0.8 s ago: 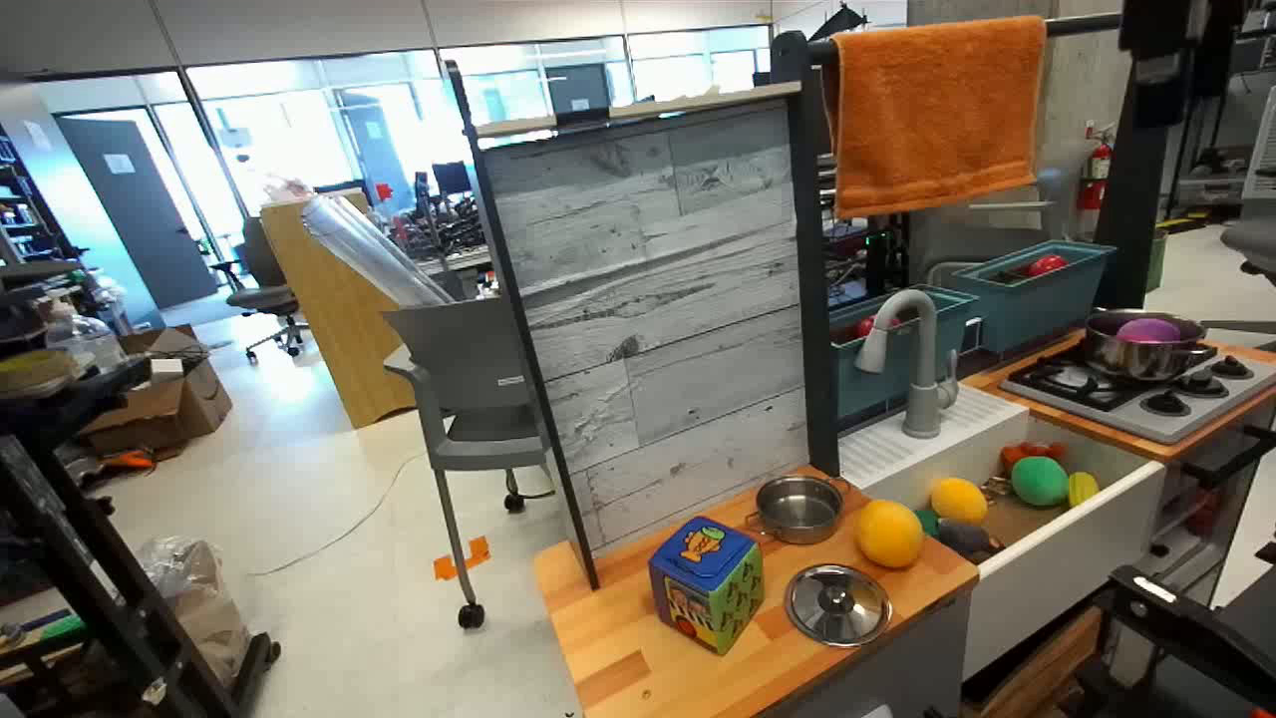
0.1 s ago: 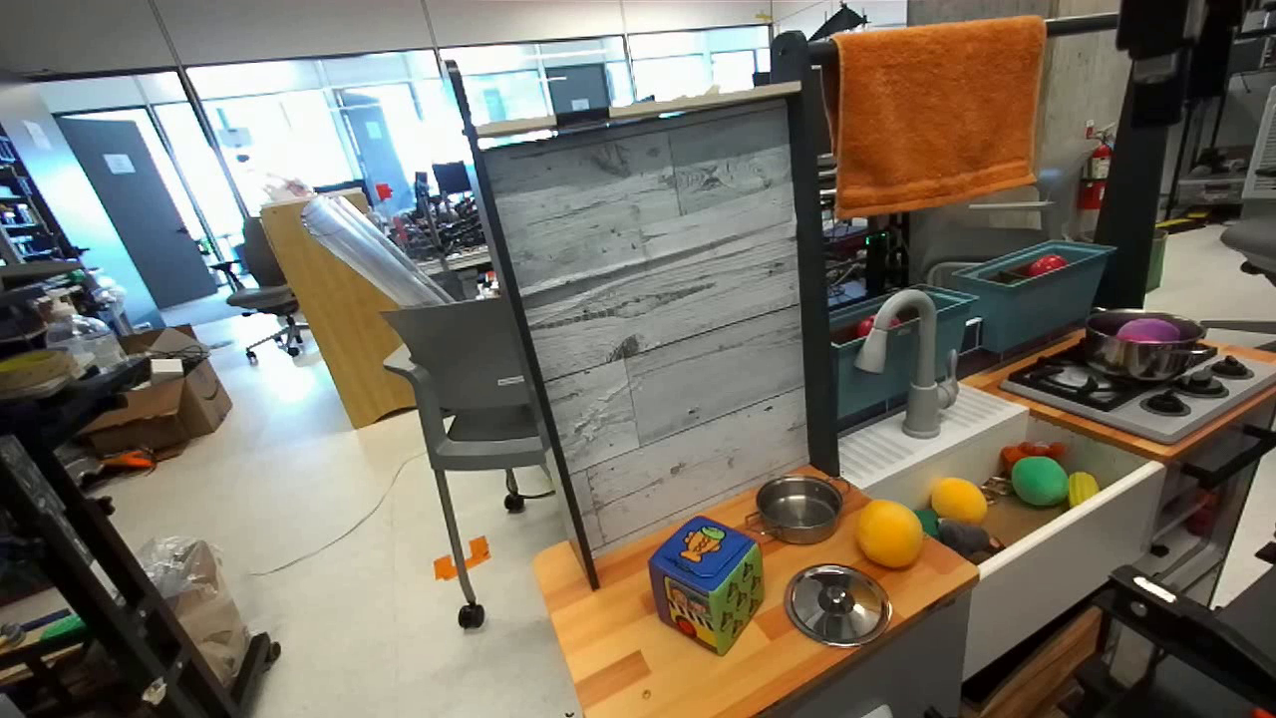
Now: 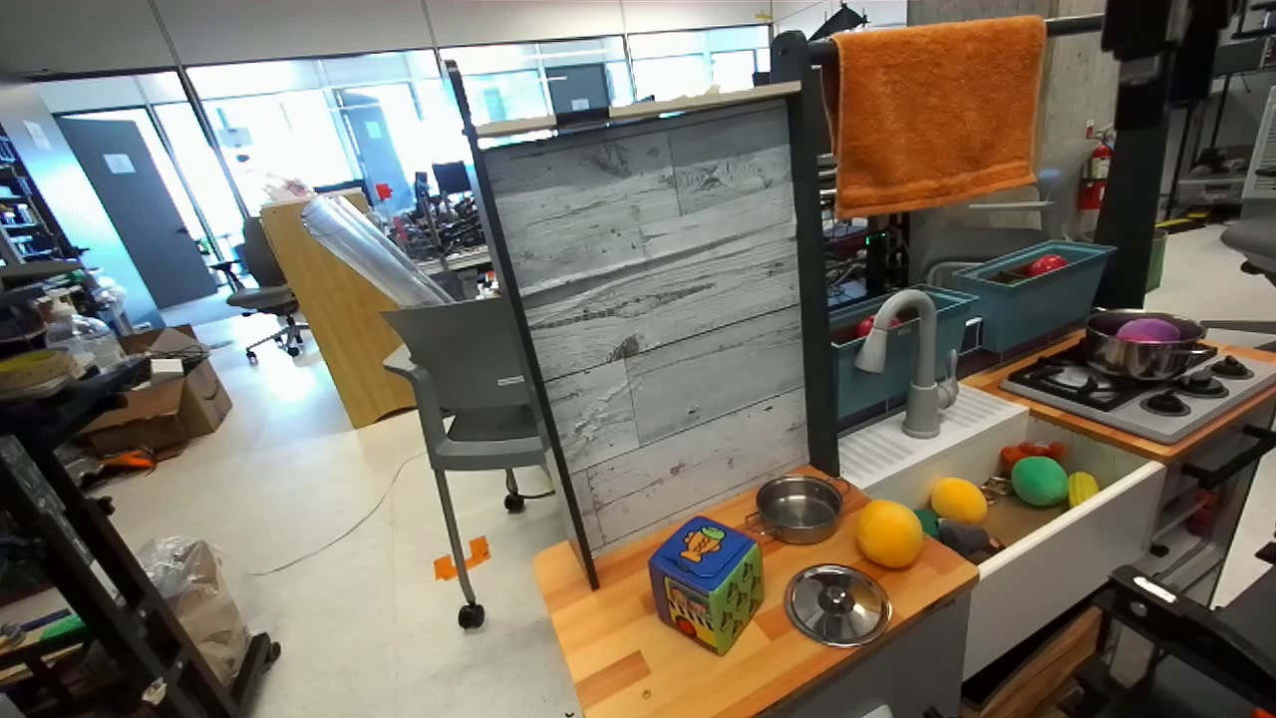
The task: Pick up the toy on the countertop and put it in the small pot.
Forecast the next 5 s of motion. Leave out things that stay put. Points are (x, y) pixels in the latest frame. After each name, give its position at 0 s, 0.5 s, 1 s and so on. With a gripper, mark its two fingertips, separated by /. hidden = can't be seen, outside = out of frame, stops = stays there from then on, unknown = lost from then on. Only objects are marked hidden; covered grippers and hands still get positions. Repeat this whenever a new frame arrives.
gripper: (1189, 101)/(1143, 128) (1045, 175)/(989, 204) (973, 263)/(914, 295) (949, 333)/(893, 368) (933, 391)/(876, 425) (919, 425)/(864, 458) (907, 458)/(854, 495) (902, 484)/(850, 522) (896, 500)/(845, 540) (893, 518)/(856, 546) (882, 517)/(869, 526)

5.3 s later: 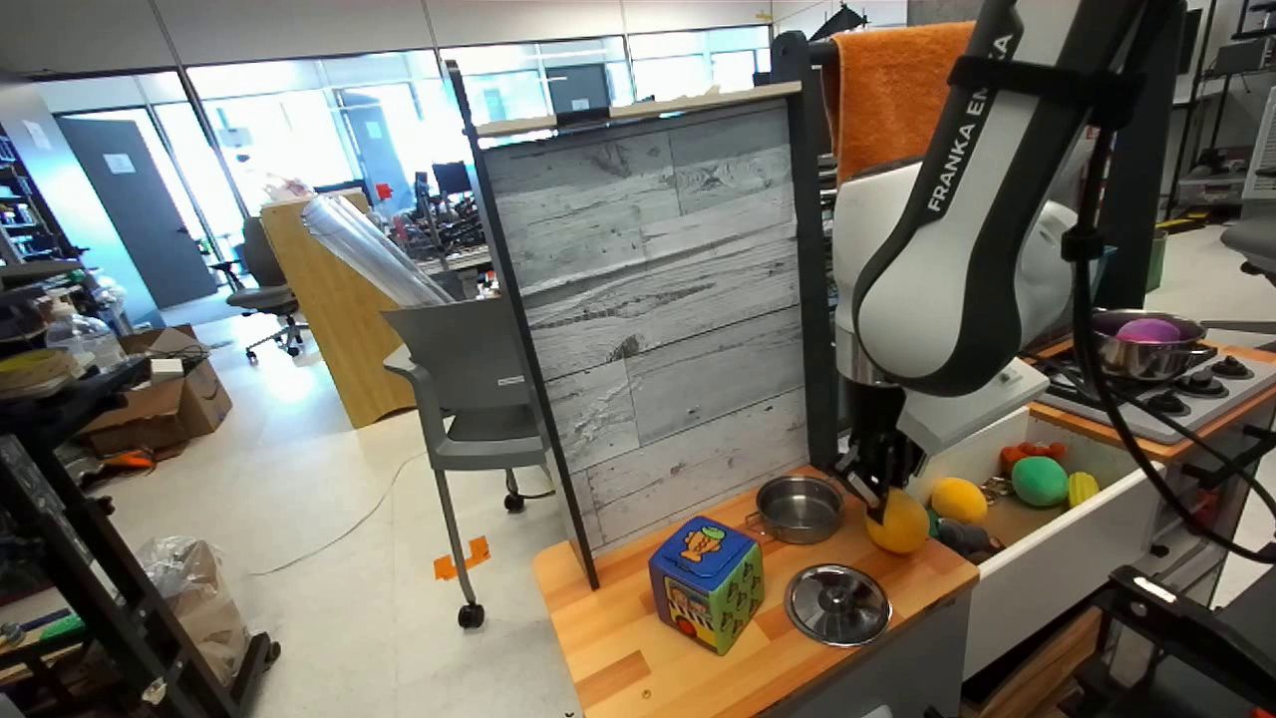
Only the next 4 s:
orange toy ball: (897, 521) (896, 488) (851, 427) (797, 404) (801, 424) (802, 454) (792, 477) (793, 492) (803, 498)
gripper: (891, 510)/(880, 517) (895, 482)/(883, 489) (847, 418)/(835, 423) (792, 394)/(780, 399) (800, 414)/(788, 419) (801, 444)/(789, 449) (792, 466)/(780, 471) (799, 475)/(771, 486) (816, 461)/(757, 483)

